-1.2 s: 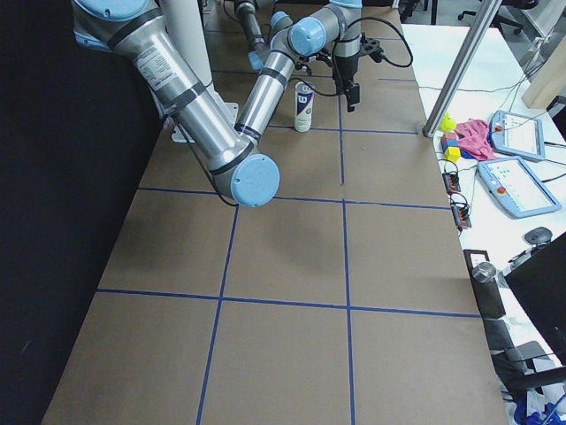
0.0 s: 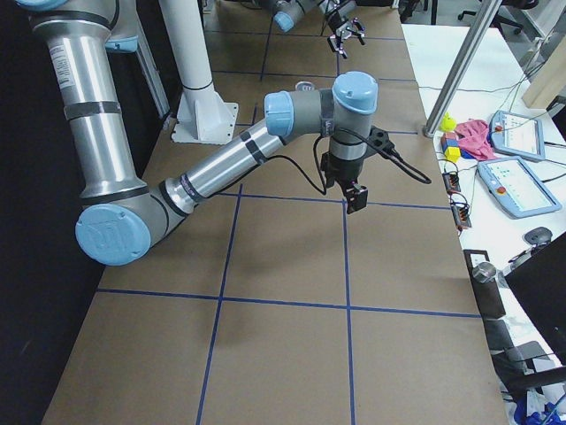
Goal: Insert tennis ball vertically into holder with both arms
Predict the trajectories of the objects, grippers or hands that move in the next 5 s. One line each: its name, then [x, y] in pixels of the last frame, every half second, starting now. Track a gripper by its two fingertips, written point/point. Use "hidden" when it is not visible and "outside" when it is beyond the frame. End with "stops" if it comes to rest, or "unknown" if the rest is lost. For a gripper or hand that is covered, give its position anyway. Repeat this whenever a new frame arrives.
robot's left gripper: [362, 48]/[346, 61] [374, 32]/[359, 46] [374, 6]/[361, 19] outside outside outside/[314, 6] stops
robot's right gripper: [332, 185]/[352, 208] [311, 220]/[326, 247] [303, 266]/[317, 296] [293, 305]/[307, 335] [289, 303]/[301, 334] [297, 290]/[310, 320] [295, 289]/[308, 319] [296, 289]/[309, 318] [300, 284]/[310, 314] [299, 283]/[307, 314] [298, 285]/[306, 316]

